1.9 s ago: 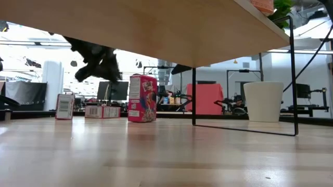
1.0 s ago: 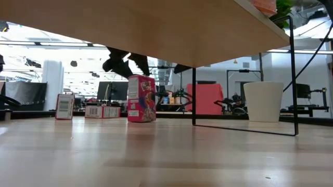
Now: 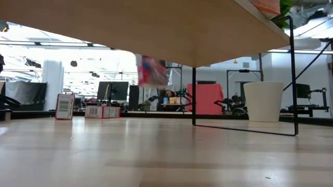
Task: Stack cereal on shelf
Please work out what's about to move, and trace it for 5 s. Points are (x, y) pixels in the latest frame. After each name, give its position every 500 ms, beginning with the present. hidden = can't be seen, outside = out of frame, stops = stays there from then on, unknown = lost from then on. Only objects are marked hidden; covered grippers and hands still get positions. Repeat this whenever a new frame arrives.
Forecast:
orange cereal box: (265, 5) (265, 5) (265, 5) (265, 5) (262, 5) (261, 5) stops

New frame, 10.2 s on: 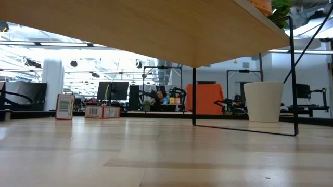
orange cereal box: (260, 5) (260, 5) (260, 5) (260, 5) (263, 5) (271, 8) stops

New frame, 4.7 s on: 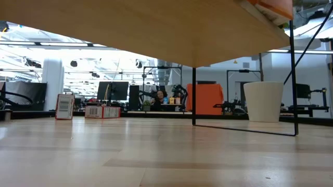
red Froot Loops cereal box: hidden hidden hidden hidden hidden hidden hidden (315, 27) (319, 117) (319, 135) (319, 135)
orange cereal box: (271, 8) (271, 8) (267, 6) (262, 4) stops

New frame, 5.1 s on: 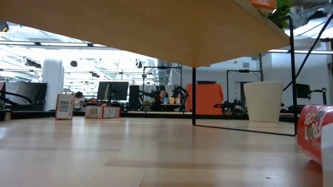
red Froot Loops cereal box: (319, 135) hidden hidden hidden hidden hidden hidden hidden (313, 145) (304, 137) hidden

